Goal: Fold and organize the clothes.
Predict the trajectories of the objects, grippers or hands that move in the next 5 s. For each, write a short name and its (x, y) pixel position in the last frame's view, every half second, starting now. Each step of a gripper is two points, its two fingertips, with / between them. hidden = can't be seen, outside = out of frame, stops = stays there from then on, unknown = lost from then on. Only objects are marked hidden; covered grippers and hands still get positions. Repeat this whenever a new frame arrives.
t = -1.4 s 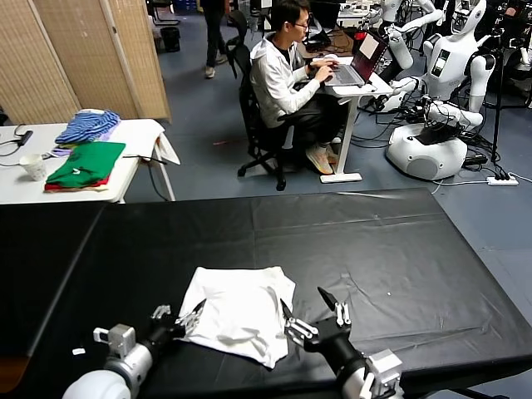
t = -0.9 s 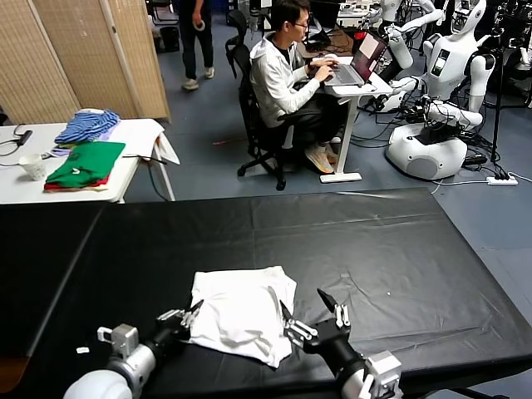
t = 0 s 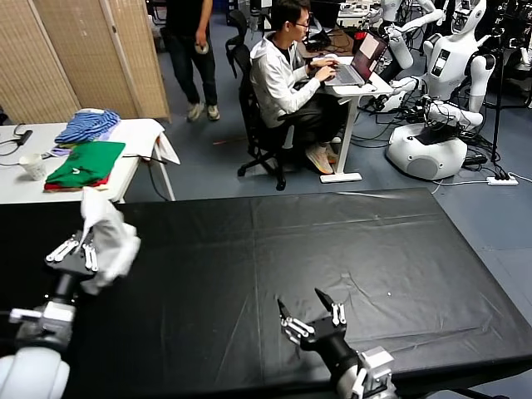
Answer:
white T-shirt with red print: (106, 242) (131, 275) (158, 294) (183, 292) (197, 291) (203, 291) stops
robot's left gripper: (93, 222)/(99, 224) (168, 307)/(172, 310) (203, 303)/(208, 307) (236, 278)/(241, 281) (244, 282)/(266, 291) (194, 270)/(227, 284) (156, 288)/(190, 302) (151, 298)/(184, 313) (148, 284)/(183, 296) (153, 262)/(192, 269) (137, 269)/(177, 273)
robot's right gripper: (318, 286)/(280, 296) (314, 288)/(276, 297) (317, 287)/(279, 296) (321, 296)/(282, 304) (323, 303)/(284, 309) (316, 296)/(278, 306) (282, 303)/(249, 323) (279, 294)/(248, 312) (280, 296)/(249, 314) (329, 281)/(291, 291) (357, 293)/(318, 296)

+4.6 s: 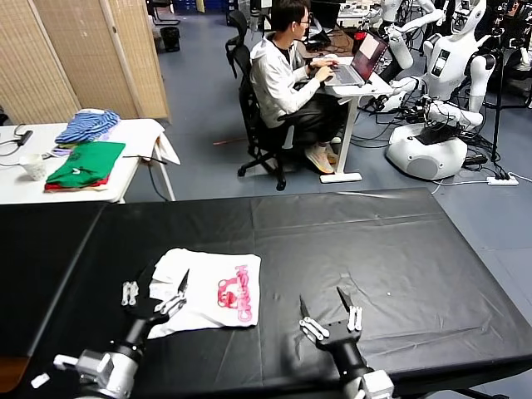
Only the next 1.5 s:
robot's left gripper: (155, 263)/(194, 270) (135, 271)/(175, 273) (139, 269)/(179, 272) (142, 262)/(182, 266)
robot's right gripper: (337, 285)/(299, 293) (358, 293)/(319, 295) stops

